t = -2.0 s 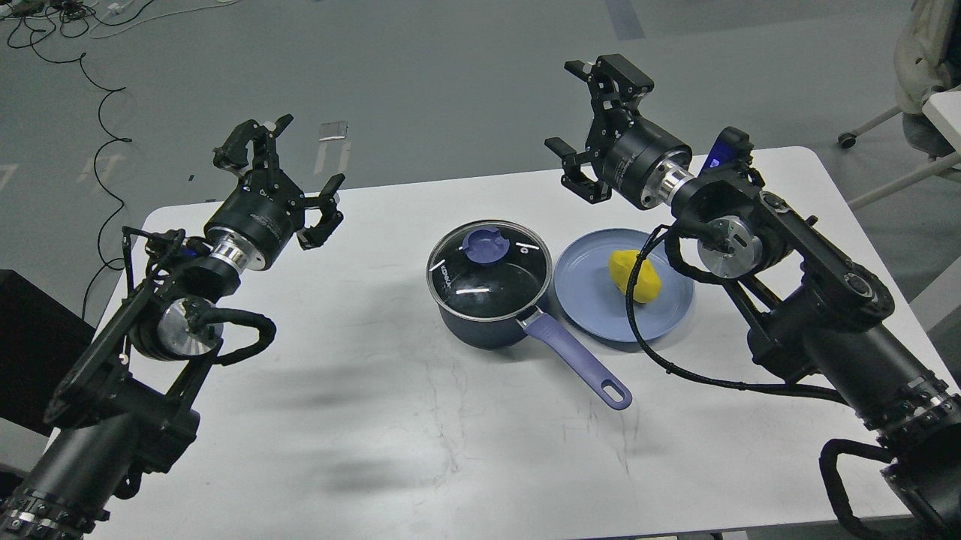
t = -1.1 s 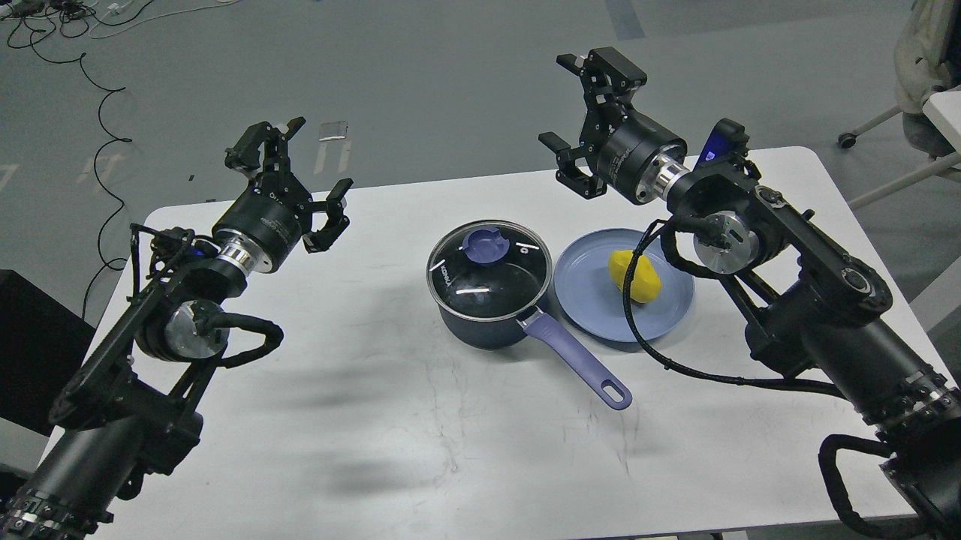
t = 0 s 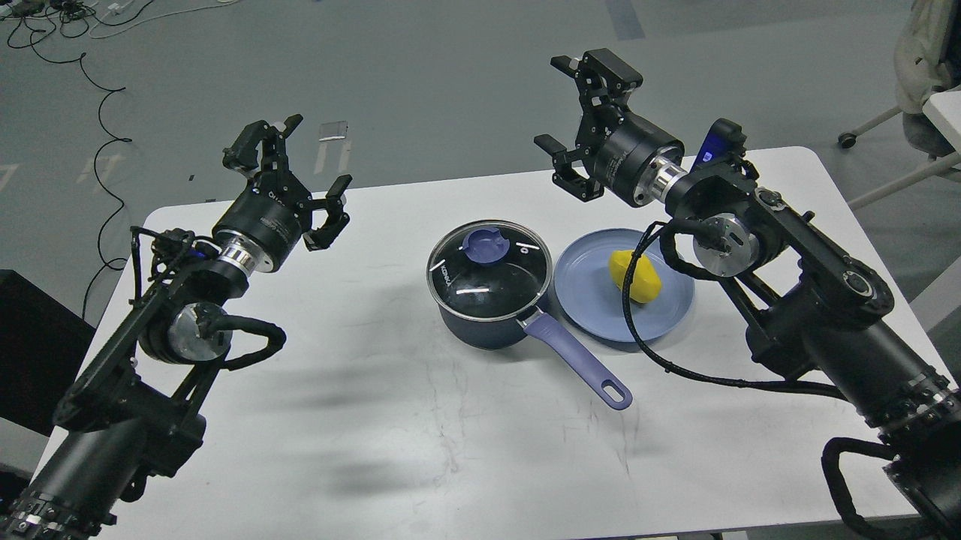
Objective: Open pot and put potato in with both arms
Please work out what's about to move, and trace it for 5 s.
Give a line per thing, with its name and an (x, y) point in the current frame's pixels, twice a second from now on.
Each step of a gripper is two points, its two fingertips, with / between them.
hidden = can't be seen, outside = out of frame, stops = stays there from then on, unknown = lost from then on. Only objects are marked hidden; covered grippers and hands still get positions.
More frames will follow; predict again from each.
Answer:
robot's left gripper: (294, 113)/(343, 167) (295, 110)/(345, 164) (290, 99)/(339, 153) (288, 97)/(338, 151) (291, 39)/(313, 93) (479, 171)/(430, 144) (532, 221)/(486, 180) (536, 238)/(491, 196) (538, 253)/(494, 212) (532, 255)/(488, 214) (517, 262)/(474, 223)
robot's right gripper: (551, 58)/(534, 132) (551, 60)/(534, 133) (545, 59)/(529, 133) (546, 58)/(529, 131) (580, 50)/(557, 124) (705, 45)/(666, 115) (784, 61)/(738, 127) (787, 64)/(741, 131) (789, 65)/(743, 131) stops

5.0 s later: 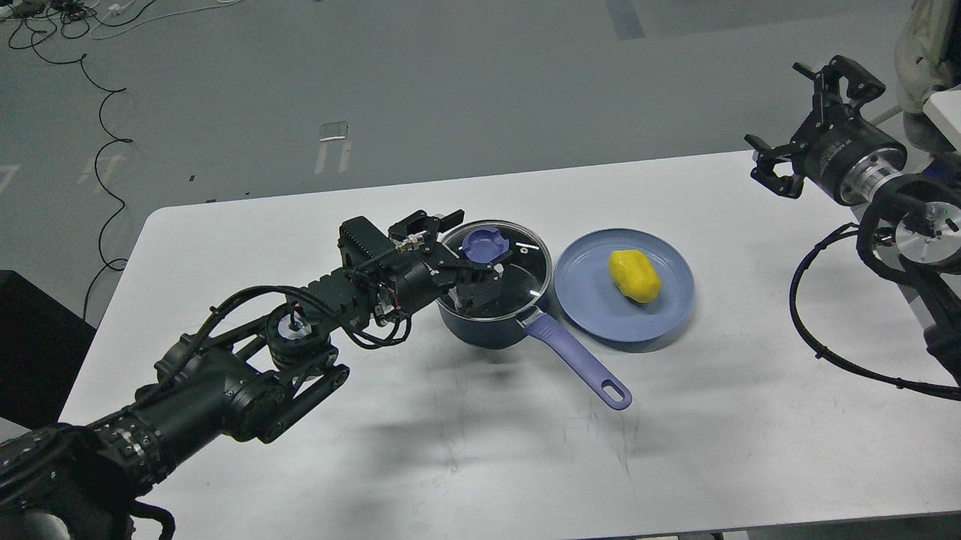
glass lid with purple knob: (488, 270) (491, 270) (491, 270) (467, 245) (384, 239) (318, 293) (329, 314) (345, 326) (351, 331) stops
robot's left gripper: (517, 262)/(474, 223) (522, 265)/(490, 235) (516, 261)/(491, 237) (517, 247)/(491, 223) (379, 210)/(353, 189) (322, 290)/(296, 273) (341, 311)/(311, 291) (365, 313)/(336, 294) (380, 323)/(336, 293) (364, 240)/(320, 231) (249, 78)/(260, 135)
robot's right gripper: (795, 63)/(748, 129) (796, 70)/(750, 135) (799, 73)/(753, 139) (798, 75)/(752, 140) (792, 76)/(747, 141) (795, 75)/(750, 141) (799, 77)/(755, 143) (799, 80)/(755, 145) (797, 88)/(756, 153) (777, 68)/(747, 137) (654, 160)/(693, 186)

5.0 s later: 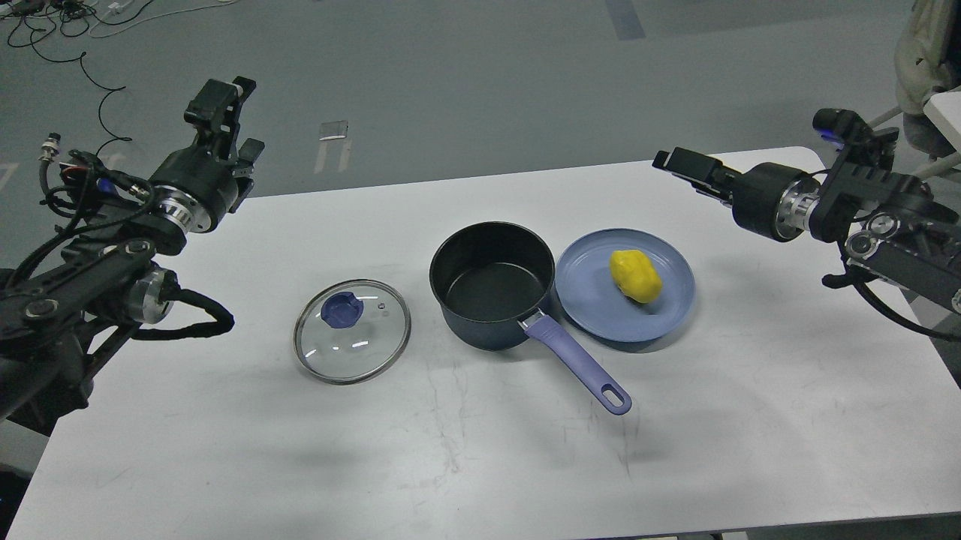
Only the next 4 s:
yellow potato: (635, 276) (635, 276) (635, 276) (634, 273) (587, 211) (511, 202) (481, 270) (491, 278) (483, 282)
robot's left gripper: (252, 81)/(260, 136) (228, 72)/(248, 132) (232, 75)/(253, 134) (236, 88)/(255, 147) (236, 90)/(255, 148) (237, 82)/(257, 141) (239, 82)/(258, 141) (274, 26)/(310, 90) (323, 24)/(373, 86)
robot's right gripper: (656, 152)/(693, 182) (623, 250)/(670, 245) (606, 259)/(645, 252) (611, 277)/(640, 268) (591, 242)/(613, 235) (490, 214)/(512, 203) (449, 232)/(498, 215) outside/(539, 62) outside/(618, 67)

